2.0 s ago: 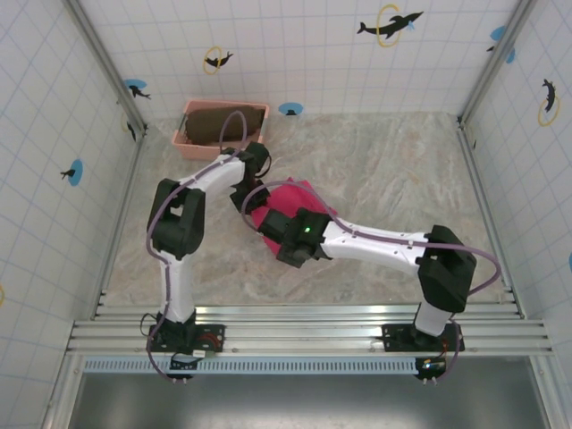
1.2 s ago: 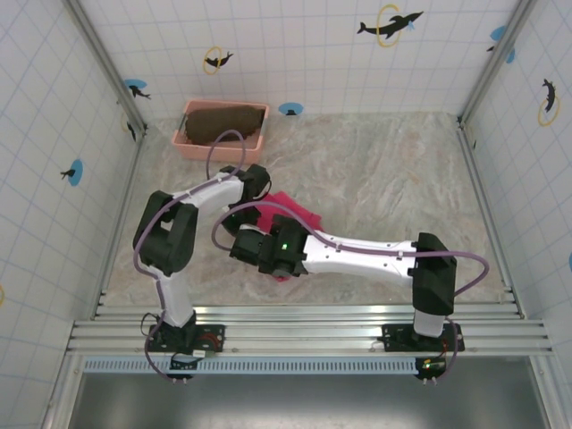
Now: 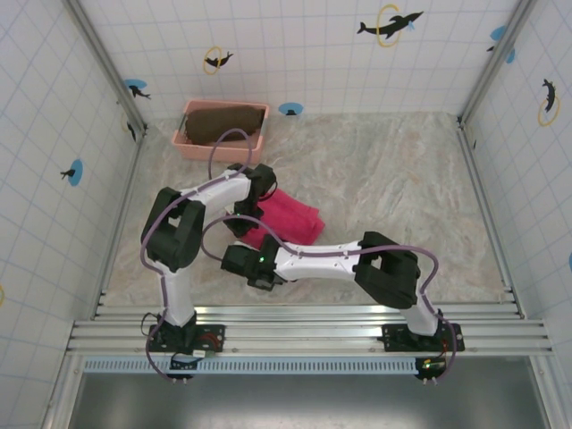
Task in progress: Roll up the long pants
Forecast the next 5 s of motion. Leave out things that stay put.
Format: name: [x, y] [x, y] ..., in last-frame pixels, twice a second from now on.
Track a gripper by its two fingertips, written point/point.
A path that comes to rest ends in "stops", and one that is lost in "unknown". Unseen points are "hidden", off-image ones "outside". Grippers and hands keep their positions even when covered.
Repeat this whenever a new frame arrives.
pink long pants: [281, 226] [282, 224] [280, 220] [275, 213] [275, 214] [275, 215] [275, 216] [276, 216] [278, 215] stops
robot's left gripper: [237, 236]/[243, 231] [237, 234]/[243, 229] [237, 234]/[243, 229] [210, 203]/[234, 185] [226, 202]/[246, 183] [234, 226]/[246, 204] [242, 240]/[252, 217] [250, 229]/[259, 208] [250, 226]/[258, 205] [263, 207]/[266, 197] [263, 208]/[265, 203]
robot's right gripper: [265, 272]/[276, 242] [274, 257]/[282, 233] [281, 245]/[283, 240] [284, 244]/[287, 238] [284, 242]/[288, 235] [284, 241]/[288, 235] [283, 241]/[287, 235] [281, 240]/[286, 235] [279, 239]/[283, 233] [278, 236]/[283, 230] [271, 249]/[289, 227]

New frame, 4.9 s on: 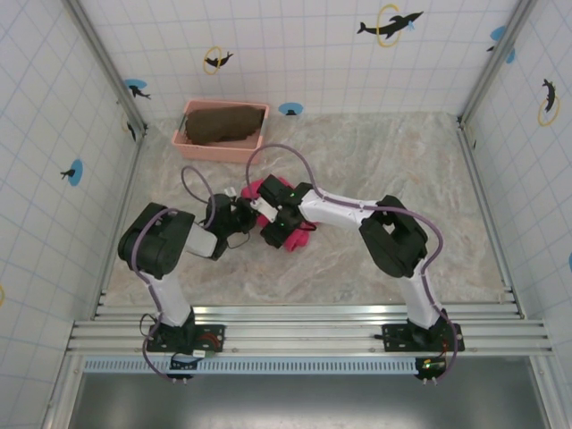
robot's left gripper: [264, 206]/[266, 201] [260, 207]/[265, 202] [258, 211]/[264, 206] [258, 211]/[264, 206] [259, 211]/[264, 206] [256, 213]/[261, 207] [254, 213]/[260, 208] [218, 194]/[241, 175] [231, 218]/[246, 197] [251, 232]/[263, 211] [267, 229]/[279, 209]
robot's right gripper: [270, 244]/[284, 227] [279, 246]/[297, 218] [269, 255]/[286, 227] [263, 250]/[280, 222] [275, 247]/[289, 222] [286, 236]/[294, 220] [288, 231]/[291, 225] [297, 229]/[302, 221] stops

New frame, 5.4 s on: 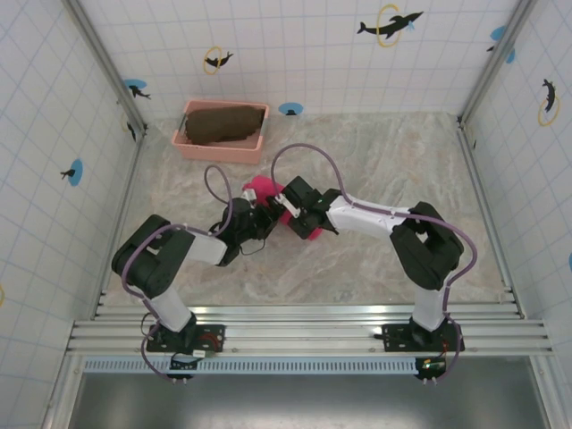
pink long pants: [284, 207] [285, 206] [287, 205] [295, 203] [275, 173] [247, 136] [219, 99] [221, 130] [208, 143] [195, 152] [196, 161]
pink plastic basket: [222, 131] [222, 131] [222, 131] [222, 131] [222, 131] [222, 131] [222, 131] [221, 135] [215, 142] [209, 150] [210, 157]
rolled brown garment: [223, 123] [223, 123] [223, 123] [223, 123] [223, 123] [223, 123] [223, 123] [224, 126] [220, 133] [213, 141] [214, 148]
robot's left gripper: [277, 219]/[289, 201] [278, 214]/[291, 197] [285, 209]/[291, 201] [289, 204]/[294, 200] [286, 167]/[290, 162] [276, 69]/[276, 65] [218, 101]/[218, 96] [223, 133]/[224, 128] [202, 151]/[203, 145] [193, 155]/[195, 150] [191, 169]/[194, 162]
robot's right gripper: [297, 228]/[304, 221] [296, 227]/[303, 221] [292, 228]/[299, 222] [287, 237]/[308, 218] [359, 210]/[392, 197] [369, 224]/[400, 212] [357, 220]/[386, 206] [347, 216]/[375, 200] [340, 217]/[367, 200] [334, 217]/[361, 200] [335, 215]/[362, 199]

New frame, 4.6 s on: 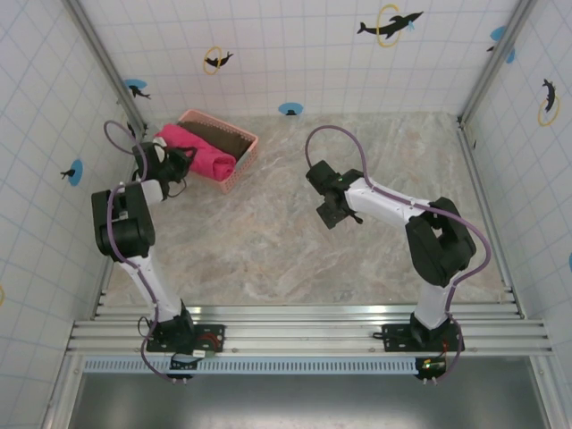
pink long pants: [196, 152] [196, 164] [196, 177] [197, 184] [200, 186] [211, 184] [228, 181] [242, 178] [242, 178] [239, 177] [234, 174]
pink plastic basket: [209, 150] [210, 159] [209, 169] [208, 174] [209, 174] [221, 171] [240, 167] [255, 164] [254, 165] [252, 165] [248, 166]
rolled brown garment: [214, 141] [214, 150] [213, 161] [211, 165] [212, 163] [225, 160] [244, 156] [260, 154] [260, 154] [258, 155] [254, 154]
robot's left gripper: [193, 157]/[195, 151] [190, 170]/[193, 164] [188, 185]/[192, 179] [188, 191]/[192, 185] [190, 192]/[195, 186] [213, 181]/[219, 176] [236, 178]/[242, 173] [235, 178]/[242, 174] [235, 178]/[242, 174] [234, 183]/[258, 168] [227, 183]/[250, 166]
robot's right gripper: [334, 217]/[360, 200] [336, 216]/[363, 199] [337, 216]/[366, 200] [307, 165]/[338, 151] [250, 149]/[278, 139] [231, 182]/[257, 173] [248, 185]/[272, 172] [260, 178]/[285, 166] [259, 181]/[283, 169] stops

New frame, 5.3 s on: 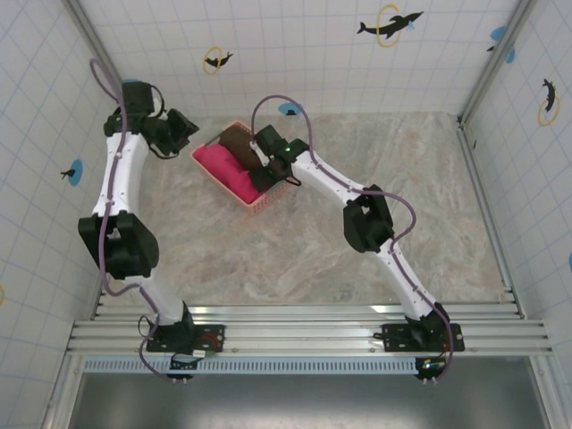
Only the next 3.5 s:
robot's left gripper: [191, 141]/[200, 129] [166, 154]/[166, 154] [133, 210]/[168, 201] [152, 220]/[185, 215] [163, 224]/[193, 218] [182, 194]/[213, 197] [189, 204]/[218, 210] [189, 192]/[219, 199]
robot's right gripper: [258, 184]/[283, 171] [275, 160]/[302, 145] [373, 164]/[410, 152] [387, 217]/[420, 208] [379, 203]/[410, 195] [375, 199]/[405, 191] [382, 194]/[413, 190] [383, 194]/[414, 190]

